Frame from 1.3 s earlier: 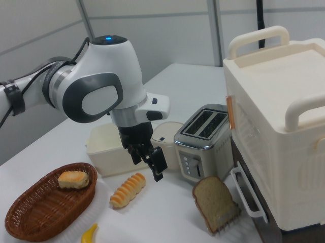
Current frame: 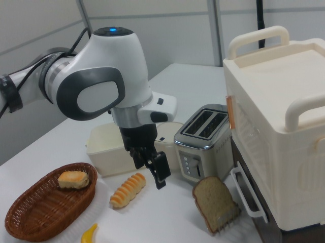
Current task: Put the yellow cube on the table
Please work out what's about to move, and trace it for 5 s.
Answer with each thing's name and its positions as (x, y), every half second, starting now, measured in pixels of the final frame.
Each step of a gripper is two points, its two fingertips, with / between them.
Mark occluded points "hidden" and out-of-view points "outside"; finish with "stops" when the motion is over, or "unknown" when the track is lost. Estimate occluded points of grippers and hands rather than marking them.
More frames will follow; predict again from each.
yellow cube: hidden hidden hidden hidden hidden hidden hidden hidden (179, 229) (173, 217) (164, 200)
gripper: (161, 187)/(142, 168) (182, 232)/(163, 209) outside/(188, 239) outside outside outside outside outside outside/(184, 239) (176, 218)/(164, 210) (172, 200)/(162, 192)

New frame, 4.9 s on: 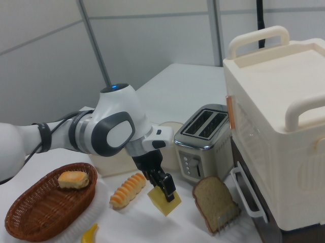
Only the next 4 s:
yellow cube: (164, 199) (165, 205) (167, 210) (168, 215) stops
gripper: (172, 200)/(162, 193) (173, 201)/(164, 194) (167, 204)/(158, 196) (171, 205)/(157, 195) (178, 191)/(162, 184) (164, 170)/(150, 157) (160, 169)/(141, 152) (157, 168)/(137, 151) unknown

